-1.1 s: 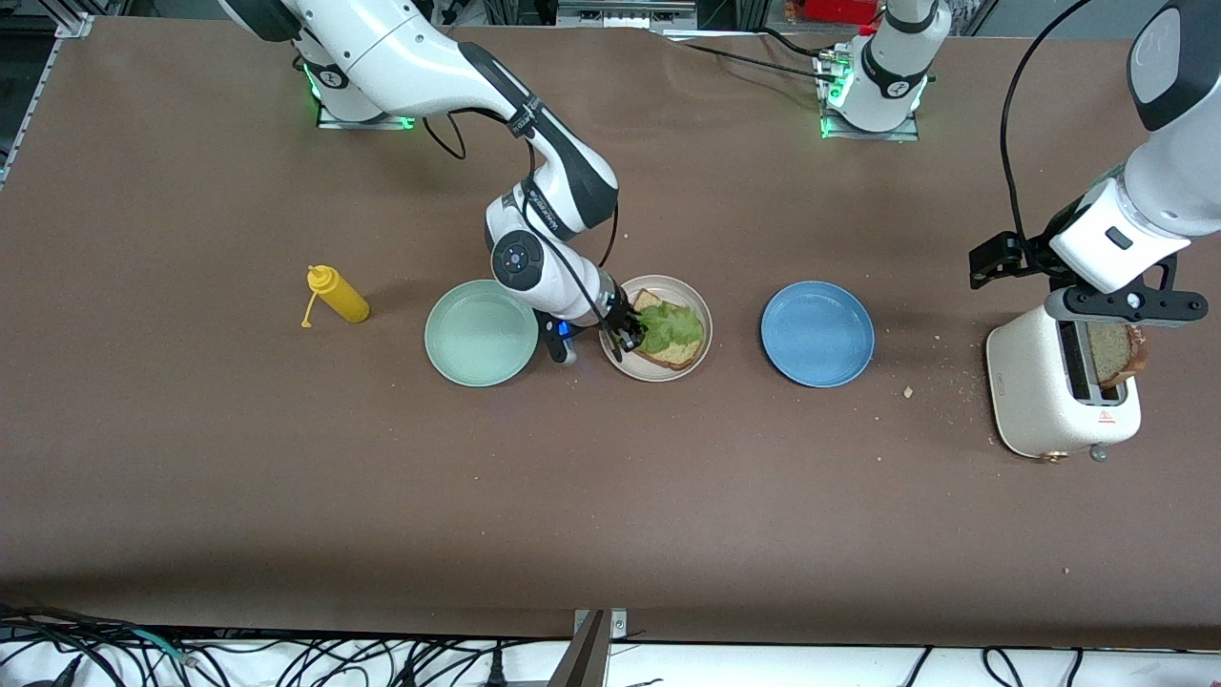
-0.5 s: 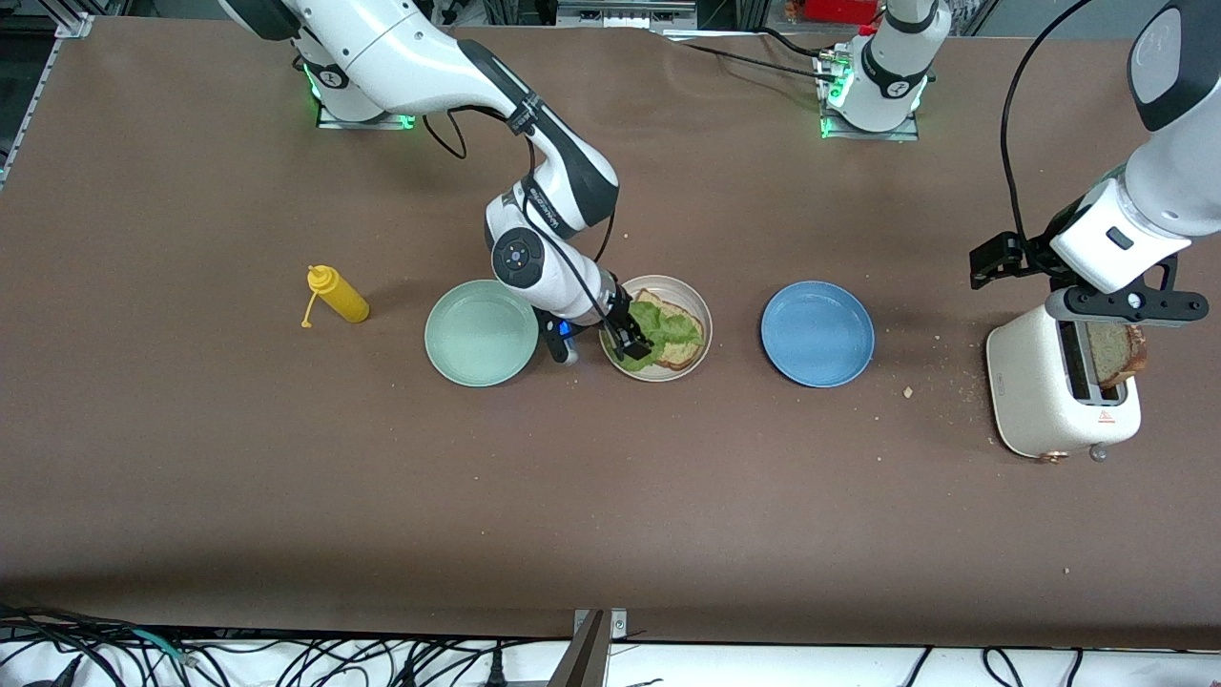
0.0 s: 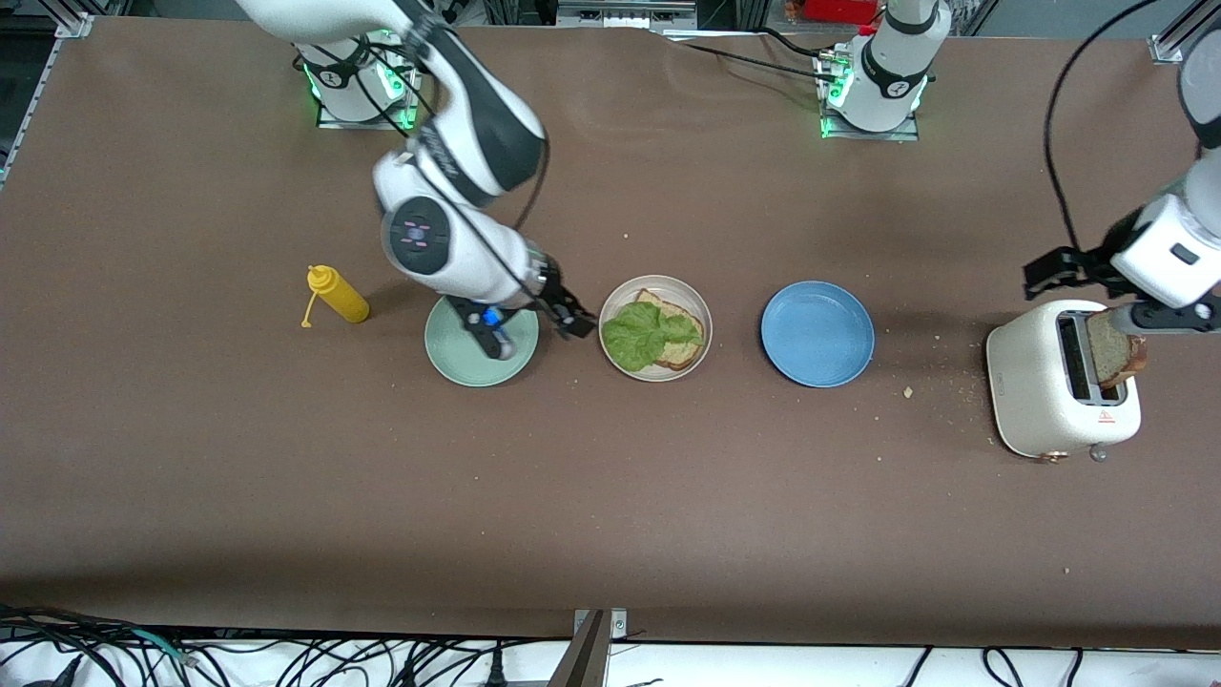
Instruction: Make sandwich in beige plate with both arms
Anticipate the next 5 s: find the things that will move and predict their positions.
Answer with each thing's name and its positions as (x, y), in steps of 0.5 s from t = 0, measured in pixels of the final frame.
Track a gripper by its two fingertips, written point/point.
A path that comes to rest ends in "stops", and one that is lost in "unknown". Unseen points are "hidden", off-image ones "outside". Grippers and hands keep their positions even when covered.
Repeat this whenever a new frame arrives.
slice of toast bread: (1116, 349) (1116, 349) (1116, 349) (1117, 346) (1144, 334) (1149, 327) (1036, 326) (868, 319) (719, 302) (641, 302) (649, 311)
robot's left gripper: (1026, 291)/(1101, 290) (1140, 332)/(1215, 337) (1097, 349)/(1156, 353) (1121, 343)/(1136, 345) (1155, 331)/(1161, 331) (1172, 315)/(1179, 317) (1074, 320)/(1080, 322) (870, 309)/(876, 310) (721, 298)/(725, 298) (656, 303)/(659, 305) (663, 310)/(665, 312)
robot's right gripper: (558, 276)/(592, 319) (346, 279)/(395, 315) (136, 307)/(200, 318) (101, 304)/(167, 310) stops

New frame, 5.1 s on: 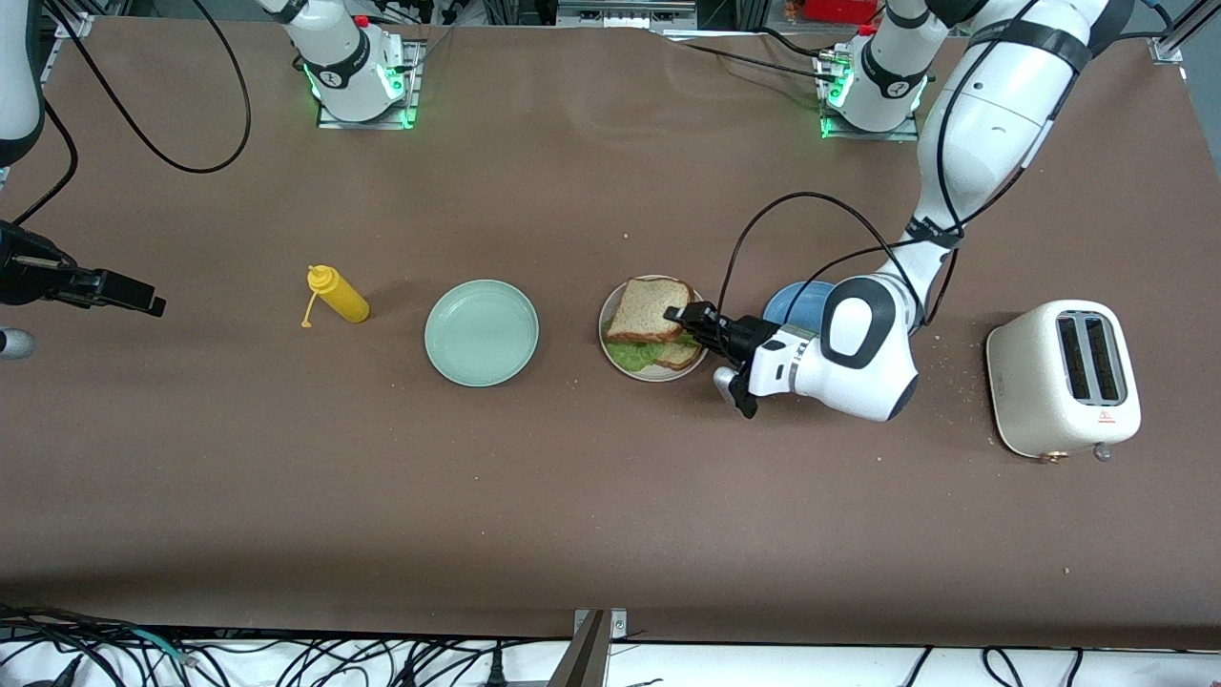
robot's left gripper: (667, 311)/(669, 314) (678, 318)/(686, 330) (698, 339)/(716, 368) (754, 355)/(787, 387) (843, 341)/(900, 364) (991, 308)/(1070, 315) (1012, 273)/(1089, 271) stops

